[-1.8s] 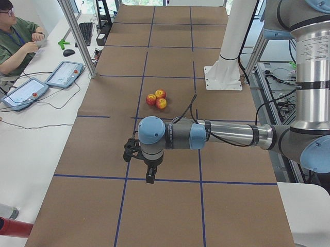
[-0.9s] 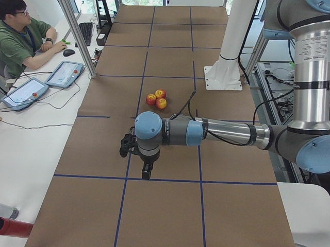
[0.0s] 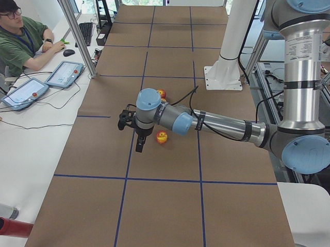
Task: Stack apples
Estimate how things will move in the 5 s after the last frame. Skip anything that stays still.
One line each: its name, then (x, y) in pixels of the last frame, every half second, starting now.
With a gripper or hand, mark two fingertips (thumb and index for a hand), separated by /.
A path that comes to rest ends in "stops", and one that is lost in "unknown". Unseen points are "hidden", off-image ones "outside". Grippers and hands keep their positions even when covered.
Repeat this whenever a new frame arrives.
red-yellow apple: (162, 137) (162, 137) (162, 137) (162, 137) (162, 137) (162, 137) (162, 136) (160, 125) (158, 110) (157, 96) (157, 93)
black two-finger gripper: (139, 152)/(141, 141) (147, 140)/(149, 131) (153, 140)/(154, 131) (158, 142)/(160, 132) (161, 143)/(162, 134) (163, 144)/(163, 135) (163, 142)/(163, 134) (162, 131)/(162, 123) (160, 117)/(160, 109) (159, 102)/(158, 95) (159, 99)/(158, 92)
human hand, with wristwatch on the left: (44, 46)/(44, 51) (44, 47)/(44, 52) (44, 47)/(44, 52) (45, 46)/(44, 51) (45, 46)/(44, 51) (44, 47)/(43, 51) (30, 26)/(27, 24) outside outside outside outside

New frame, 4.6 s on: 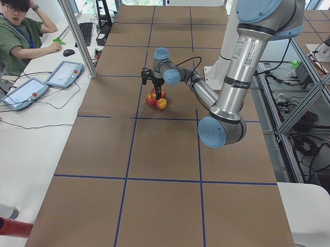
black two-finger gripper: (158, 99)/(158, 92) (159, 99)/(159, 92) (159, 98)/(159, 91) (160, 98)/(160, 91) (160, 98)/(160, 91) (160, 98)/(160, 91) (157, 97)/(158, 90) (150, 98)/(151, 91) (141, 114)/(143, 105) (140, 135)/(142, 125) (145, 159)/(147, 149)

